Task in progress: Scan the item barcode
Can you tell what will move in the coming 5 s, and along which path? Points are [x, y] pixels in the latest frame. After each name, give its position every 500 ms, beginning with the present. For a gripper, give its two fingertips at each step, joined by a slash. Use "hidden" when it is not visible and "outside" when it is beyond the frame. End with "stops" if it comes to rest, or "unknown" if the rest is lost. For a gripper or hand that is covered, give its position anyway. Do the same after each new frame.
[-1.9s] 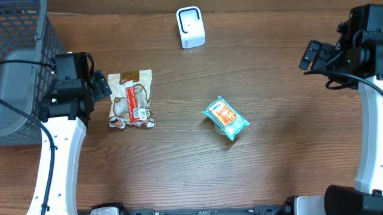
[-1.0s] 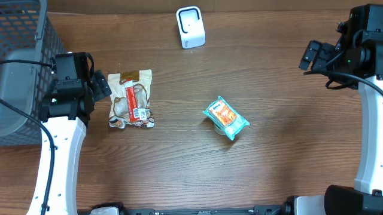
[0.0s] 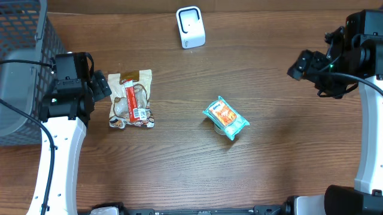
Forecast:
small orange tissue pack: [223, 113] [223, 113] [223, 113] [223, 113] [223, 113] [223, 113] [222, 113] [212, 92] hidden [180, 97] [178, 98]
robot's right gripper: [290, 75]/[313, 85] [294, 95]/[299, 97] [261, 97]/[274, 100] [237, 94]/[250, 94] [230, 111]/[241, 111] [226, 112]/[237, 112] [228, 118]/[235, 118] [223, 97]/[223, 97] [188, 101]/[188, 101] stops

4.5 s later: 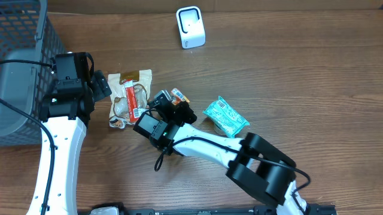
robot's right gripper: [187, 105]/[187, 105] [186, 102]/[186, 102] [185, 104]/[185, 104] [183, 107]/[184, 106] [181, 113]/[187, 107] [180, 98]/[182, 96] [178, 105]/[178, 105] [178, 100]/[178, 100] [182, 100]/[182, 100] [179, 106]/[180, 106] [171, 118]/[174, 117]

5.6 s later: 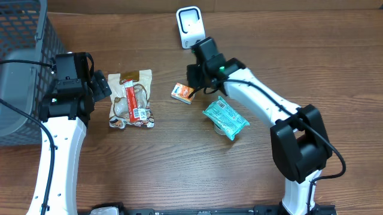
small orange tissue pack: [183, 93] [183, 93] [176, 95] [174, 97] [175, 97] [177, 97] [177, 95] [172, 90] [173, 94] [174, 99] [174, 102]
robot's right gripper: [190, 76]/[197, 75] [184, 90]/[194, 88] [173, 105]/[183, 102] [178, 98]/[186, 99] [178, 95]/[185, 97] [180, 97]/[183, 98] [185, 83]/[185, 83] [180, 94]/[180, 94] [175, 100]/[175, 100] [174, 102]/[174, 102] [173, 104]/[173, 103]

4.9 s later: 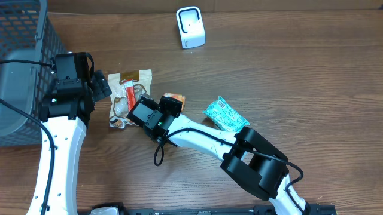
small orange tissue pack: [174, 102] [174, 99] [173, 99] [163, 112] [165, 109] [167, 106] [169, 103] [175, 101] [180, 99] stops
robot's right gripper: [173, 104]/[174, 102] [177, 103]/[180, 99] [174, 105]/[180, 103] [163, 115]/[172, 113] [168, 106]/[176, 103] [167, 116]/[174, 112] [179, 106]/[179, 106] [187, 106]/[187, 106] [185, 108]/[188, 105] [182, 112]/[188, 104] [177, 116]/[184, 108]

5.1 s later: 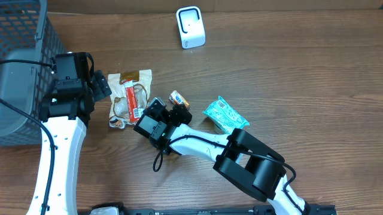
robot's right gripper: [176, 116]/[184, 108] [164, 110]/[175, 101] [167, 106]/[184, 94] [168, 114]/[184, 102] [174, 109]/[178, 107] [171, 111]/[180, 104] [171, 112]/[180, 105] [174, 113]/[179, 109] [165, 108]/[177, 99] [162, 103]/[173, 96] [165, 99]/[176, 96]

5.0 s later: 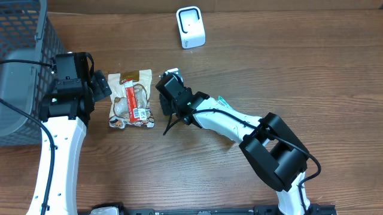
teal wipes packet: [226, 118] [226, 118] [226, 118] [226, 118] [225, 117] [220, 117] [200, 120] [185, 123] [187, 130] stops
robot's right gripper: [165, 99]/[176, 96] [173, 81]/[192, 78] [225, 99]/[249, 102] [229, 114]/[259, 122] [228, 117]/[249, 128] [236, 121]/[236, 121] [219, 99]/[220, 99] [185, 119]/[204, 117] [183, 116]/[201, 115] [185, 126]/[202, 127] [182, 103]/[205, 104]

